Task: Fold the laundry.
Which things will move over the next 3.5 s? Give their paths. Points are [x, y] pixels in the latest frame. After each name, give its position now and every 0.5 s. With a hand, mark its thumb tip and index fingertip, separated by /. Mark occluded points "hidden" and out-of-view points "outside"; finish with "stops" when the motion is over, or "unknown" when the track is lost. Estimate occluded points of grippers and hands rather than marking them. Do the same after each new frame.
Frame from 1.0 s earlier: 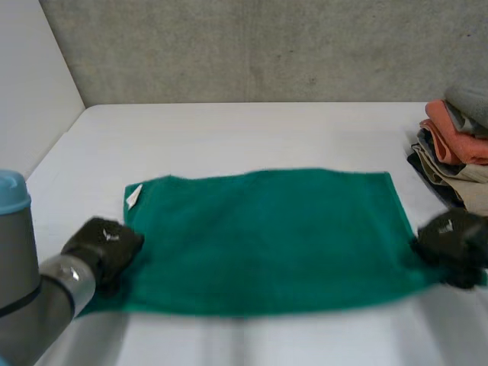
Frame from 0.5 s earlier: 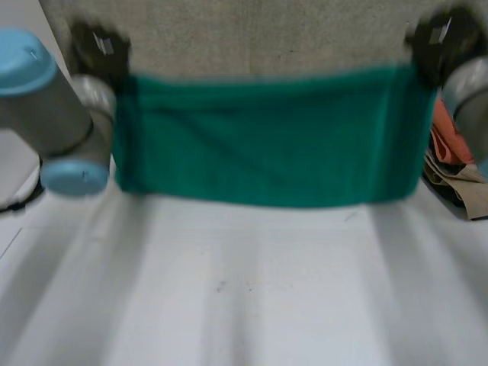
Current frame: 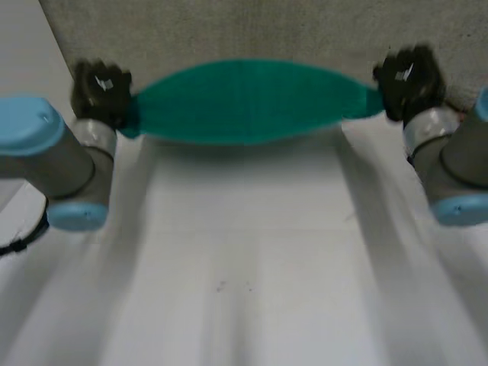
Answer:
green towel: [252, 103] [252, 145] [252, 186] [252, 203] [252, 203] [255, 204] [261, 206] [268, 207]
left black robot hand: [129, 108]/[128, 82] [139, 135]/[141, 111] [149, 162]/[154, 139] [149, 181]/[162, 148] [128, 161]/[140, 114] [114, 152]/[124, 100] [111, 168]/[124, 110] [108, 185]/[124, 121]
right black robot hand: [384, 99]/[377, 75] [379, 130]/[372, 107] [375, 160]/[367, 139] [373, 179]/[357, 141] [373, 191]/[352, 141] [377, 187]/[357, 140] [382, 173]/[364, 131] [387, 158]/[372, 122]

